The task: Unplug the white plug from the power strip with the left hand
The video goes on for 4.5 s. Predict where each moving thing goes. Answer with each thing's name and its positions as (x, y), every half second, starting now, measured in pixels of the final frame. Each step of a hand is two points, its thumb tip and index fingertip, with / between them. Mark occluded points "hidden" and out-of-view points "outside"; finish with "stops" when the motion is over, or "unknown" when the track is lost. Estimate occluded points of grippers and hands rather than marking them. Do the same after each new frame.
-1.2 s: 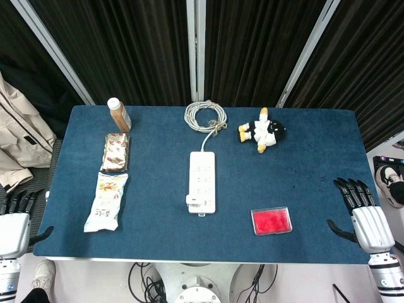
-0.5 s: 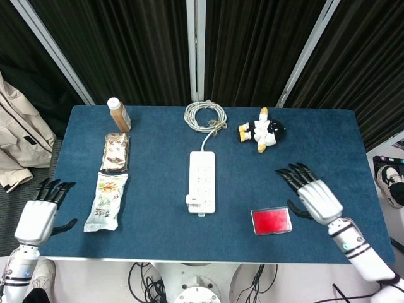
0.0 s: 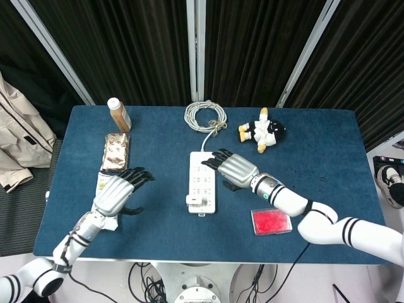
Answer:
white plug: (194, 199) (194, 199) (194, 199) (194, 199) (194, 199) (193, 197) (191, 197) (183, 192) (165, 183) (153, 179)
left robot hand: (143, 209)/(155, 179) (174, 211)/(187, 183) (188, 210)/(201, 185) (192, 210)/(203, 191) (196, 207)/(203, 193) (195, 206)/(201, 193) (193, 205)/(199, 193) (185, 200)/(191, 188) (165, 192)/(172, 173) (152, 189)/(160, 161)
right robot hand: (223, 182)/(202, 162) (222, 184)/(199, 165) (221, 182)/(204, 168) (222, 182)/(204, 169) (221, 183)/(204, 169) (220, 183)/(203, 170) (219, 185)/(203, 172) (221, 184)/(205, 170) (238, 176)/(222, 159) (259, 170)/(243, 150)

